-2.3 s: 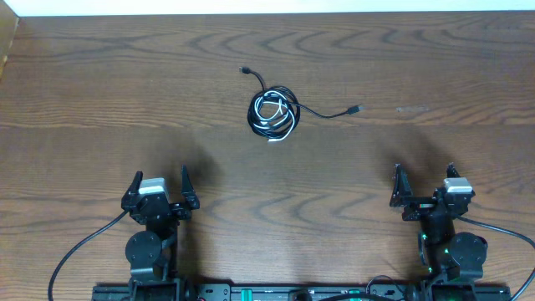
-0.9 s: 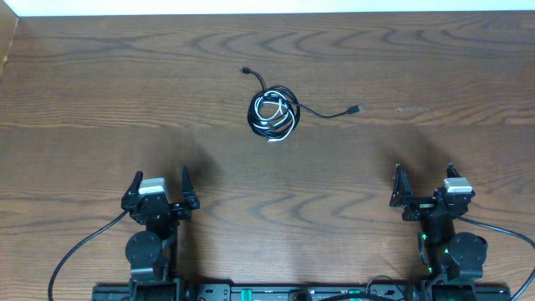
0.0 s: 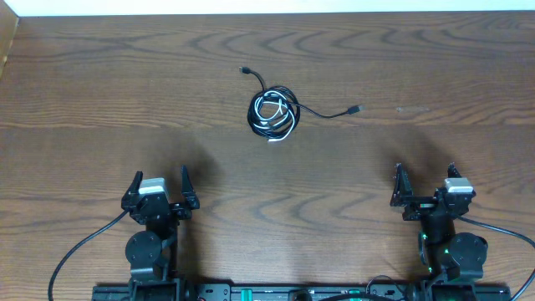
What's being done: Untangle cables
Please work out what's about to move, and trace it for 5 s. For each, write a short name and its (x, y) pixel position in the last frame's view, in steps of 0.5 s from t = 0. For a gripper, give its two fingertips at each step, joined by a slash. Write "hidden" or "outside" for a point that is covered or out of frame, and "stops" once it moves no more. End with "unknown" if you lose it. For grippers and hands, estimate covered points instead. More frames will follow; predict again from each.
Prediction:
robot's left gripper: (143, 174)/(183, 169) (146, 174)/(186, 170) (148, 162)/(188, 158) (147, 129)/(189, 127) (169, 88)/(209, 87) (204, 81)/(239, 79) (213, 78)/(245, 73) (232, 108)/(254, 102) (243, 115)/(253, 113) (248, 118)/(249, 117) (252, 108)/(254, 108)
robot's right gripper: (400, 167)/(446, 166) (401, 167)/(448, 166) (401, 165)/(450, 160) (394, 127)/(442, 114) (367, 70)/(404, 53) (337, 60)/(367, 46) (339, 58)/(369, 50) (345, 62)/(375, 57) (345, 63)/(374, 58) (346, 63)/(374, 58) (337, 61)/(363, 56)

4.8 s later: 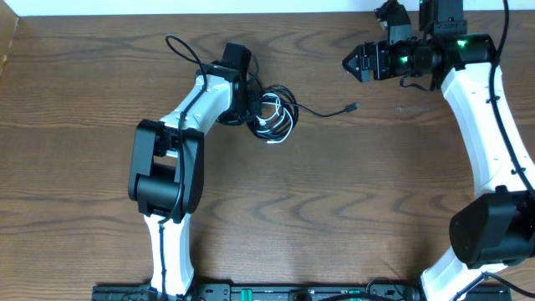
black cable bundle: (278, 108) (273, 92) (271, 86) (271, 87) (271, 87) (270, 89) (271, 88) (273, 88) (275, 91) stops
white cable: (273, 116) (271, 102) (271, 93) (270, 93) (269, 94) (268, 95) (275, 94) (282, 92) (280, 96) stops
robot's left gripper: (249, 118)/(250, 118) (257, 74)/(258, 73) (261, 69)/(263, 68) (261, 69)/(263, 68) (261, 69)/(262, 69) (261, 71)/(262, 71) (261, 71)/(262, 71) (252, 82)/(254, 81) (252, 80)/(254, 80) (267, 77)/(269, 76) (268, 77)/(269, 77)
robot's right gripper: (343, 63)/(370, 58) (331, 54)/(353, 52) (313, 64)/(326, 65) (288, 83)/(298, 86) (273, 82)/(281, 85) (276, 90)/(279, 91) (278, 92)/(278, 92) (315, 75)/(315, 75) (352, 51)/(353, 51) (298, 86)/(311, 89) (285, 101)/(296, 105)

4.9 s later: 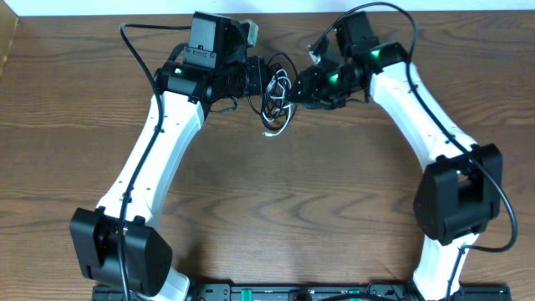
black cable bundle: (275, 94) (275, 94) (281, 92) (291, 97) (276, 109) (267, 125) (264, 123) stops
white cable: (278, 99) (281, 99) (311, 105) (332, 113) (289, 131) (283, 147) stops
robot's left gripper: (267, 77)/(269, 76) (268, 77)/(270, 77) (263, 75)/(264, 75) (255, 77)/(256, 77) (227, 89)/(229, 89) (234, 91)/(257, 92) (235, 100)/(257, 99) (215, 97)/(236, 91) stops
robot's right gripper: (286, 99)/(299, 103) (298, 97)/(298, 97) (381, 103)/(381, 103) (394, 64)/(394, 64) (438, 19)/(438, 19) (377, 49)/(402, 54) (313, 93)/(332, 96) (282, 113)/(301, 118) (285, 130)/(306, 116) (286, 130)/(305, 111) (284, 127)/(300, 108)

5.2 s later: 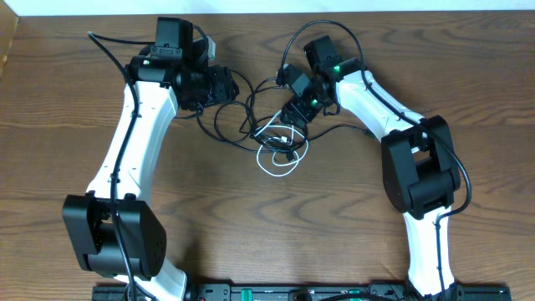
black cable bundle: (262, 122) (262, 122) (262, 122) (262, 122) (262, 122) (262, 122) (262, 122) (262, 122) (266, 121) (276, 111) (304, 95)
white cable: (281, 145) (280, 145) (281, 146) (282, 147) (282, 147) (282, 147) (281, 147) (281, 149) (281, 150) (284, 145) (304, 121)
robot's left gripper: (215, 97)/(236, 90) (215, 96)/(236, 89) (215, 95)/(236, 89) (215, 95)/(236, 89) (215, 95)/(236, 89) (215, 95)/(236, 89) (215, 95)/(237, 89) (215, 95)/(236, 89) (215, 95)/(237, 89) (215, 96)/(237, 89) (230, 100)/(251, 92)
robot's right gripper: (282, 119)/(296, 102) (255, 123)/(264, 110) (277, 99)/(277, 99) (369, 20)/(369, 20) (320, 72)/(332, 74) (287, 114)/(302, 113) (285, 136)/(298, 125) (275, 155)/(284, 143) (279, 155)/(284, 149) (283, 134)/(283, 134) (319, 94)/(319, 94)

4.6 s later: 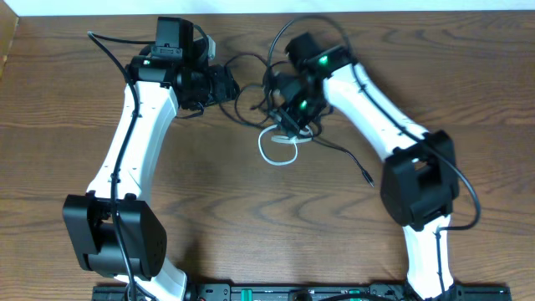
black cable bundle: (278, 105) (310, 92) (311, 94) (307, 106) stops
white cable: (284, 140) (308, 116) (310, 118) (305, 123) (302, 125) stops
robot's left gripper: (216, 96)/(238, 89) (234, 102)/(256, 94) (245, 110)/(266, 102) stops
robot's right gripper: (286, 123)/(286, 123) (320, 93)/(320, 93) (322, 97)/(326, 97) (309, 108)/(316, 106) (298, 131)/(307, 124) (305, 143)/(313, 132) (300, 143)/(306, 132) (296, 140)/(301, 130) (296, 139)/(300, 131) stops

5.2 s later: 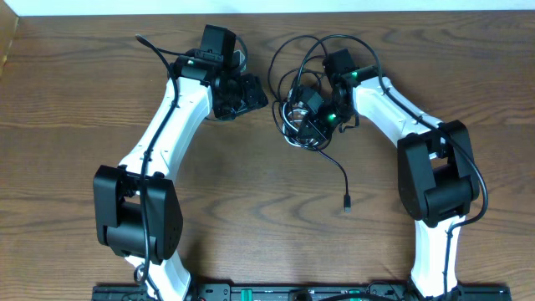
black cable bundle: (303, 109) (304, 109) (308, 111) (309, 110) (309, 109) (309, 109) (309, 109) (309, 110) (310, 102) (313, 108) (317, 110)
white cable: (300, 124) (304, 125) (304, 108) (303, 121) (301, 135) (301, 135) (301, 135) (303, 134) (299, 124) (311, 120) (319, 119)
robot's left gripper: (245, 109)/(266, 101) (245, 109)/(266, 101) (256, 102)/(276, 94) (259, 101)/(279, 93) (255, 101)/(275, 94) (236, 106)/(256, 96) (232, 107)/(252, 97) (232, 107)/(252, 97) (251, 87)/(278, 77) (275, 80)/(301, 71) (286, 99)/(310, 85)
robot's right gripper: (299, 135)/(299, 135) (302, 102)/(302, 102) (324, 52)/(324, 52) (385, 2)/(385, 2) (343, 48)/(350, 49) (295, 95)/(304, 99) (278, 121)/(287, 123) (286, 129)/(286, 129) (309, 95)/(309, 95) (314, 86)/(314, 86) (314, 86)/(314, 86)

